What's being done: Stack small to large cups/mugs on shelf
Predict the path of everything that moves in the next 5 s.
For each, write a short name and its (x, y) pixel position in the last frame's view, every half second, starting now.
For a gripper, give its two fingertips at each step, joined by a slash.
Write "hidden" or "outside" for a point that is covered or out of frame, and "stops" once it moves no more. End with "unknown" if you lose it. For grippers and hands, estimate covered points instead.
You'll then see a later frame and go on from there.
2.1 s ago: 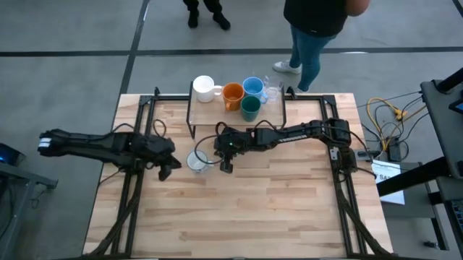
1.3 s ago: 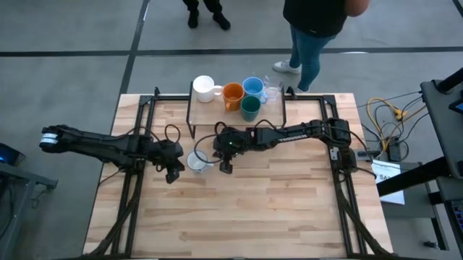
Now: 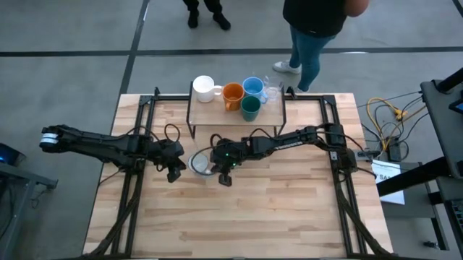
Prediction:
robot's left gripper: (188, 166)/(188, 168) (189, 166)/(190, 167) (190, 166)/(190, 167) (190, 166)/(190, 167) (190, 166)/(190, 167) (190, 166)/(191, 167) (190, 165)/(190, 167) (189, 171)/(189, 172) (187, 183)/(187, 184) (195, 182)/(196, 184) (193, 175)/(195, 177)
robot's right gripper: (211, 170)/(211, 170) (208, 172)/(208, 172) (211, 177)/(211, 176) (208, 176)/(208, 176) (201, 177)/(201, 177) (191, 174)/(191, 174) (193, 165)/(193, 165) (206, 157)/(206, 157) (210, 133)/(210, 133) (221, 117)/(221, 115) (227, 125)/(229, 118)

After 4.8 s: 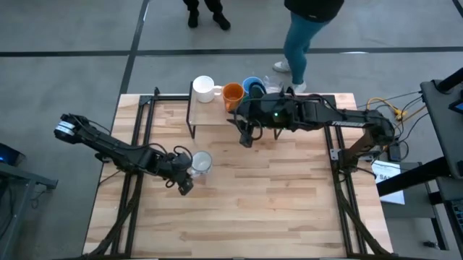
robot's left gripper: (194, 178)/(195, 181) (192, 173)/(194, 175) (194, 173)/(197, 176) (198, 180)/(199, 182) (194, 167)/(196, 168) (197, 167)/(200, 169) (194, 167)/(198, 170) (197, 169)/(200, 171) (196, 170)/(199, 172) stops
robot's right gripper: (228, 118)/(230, 112) (226, 128)/(227, 121) (225, 129)/(226, 122) (224, 134)/(225, 126) (224, 136)/(224, 129) (224, 136)/(224, 129) (224, 135)/(224, 128) (226, 128)/(226, 121) (240, 110)/(240, 103) (242, 111)/(242, 104) (242, 113)/(243, 105)

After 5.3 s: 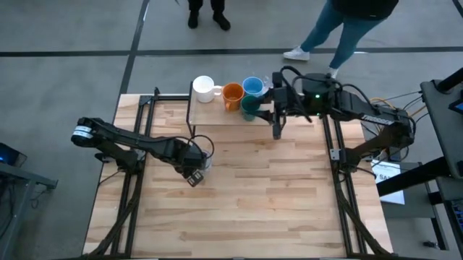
white mug with blue pattern: (202, 161) (202, 160) (203, 159) (203, 159) (204, 157) (206, 155) (208, 152) (207, 141) (204, 129) (203, 118) (204, 110)
robot's left gripper: (193, 170)/(195, 172) (194, 169)/(195, 171) (194, 168)/(196, 170) (195, 168)/(196, 169) (196, 166)/(197, 167) (198, 164)/(199, 165) (201, 162)/(203, 163) (195, 149)/(197, 151) (192, 136)/(193, 138) (191, 123)/(192, 124) (193, 116)/(195, 117)

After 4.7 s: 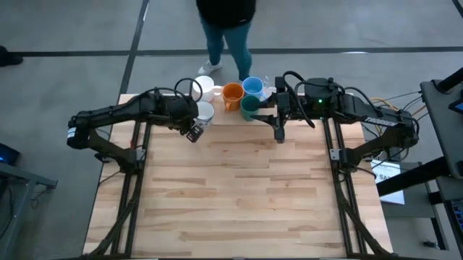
white mug with blue pattern: (203, 114) (205, 107) (208, 105) (209, 105) stops
robot's left gripper: (192, 120)/(193, 121) (194, 112)/(195, 113) (197, 109)/(199, 110) (200, 109)/(201, 110) (201, 108)/(202, 109) stops

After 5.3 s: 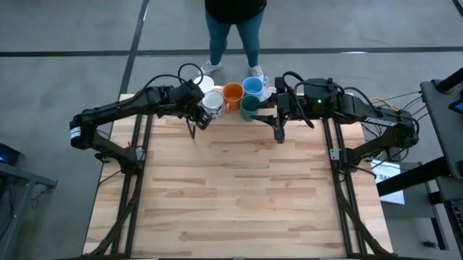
robot's left gripper: (202, 106)/(206, 109) (201, 103)/(207, 108) (185, 113)/(188, 120) (166, 122)/(168, 128) (173, 137)/(173, 137) (174, 137)/(174, 137) (175, 143)/(175, 143) (179, 154)/(179, 154) (178, 171)/(178, 171) (178, 171)/(178, 171) (174, 166)/(174, 166)
robot's right gripper: (251, 115)/(251, 107) (251, 116)/(251, 108) (252, 118)/(252, 111) (291, 102)/(293, 97) (291, 109)/(291, 109) (306, 115)/(306, 115) (302, 122)/(302, 122) (296, 129)/(296, 129) (293, 134)/(293, 134) (295, 132)/(295, 132) (294, 143)/(294, 143)

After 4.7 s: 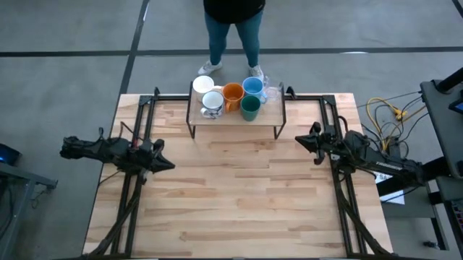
robot's right gripper: (295, 137)/(295, 137) (293, 146)/(293, 146) (289, 152)/(289, 152) (287, 153)/(287, 153) (291, 148)/(291, 148) (297, 145)/(297, 145) stops

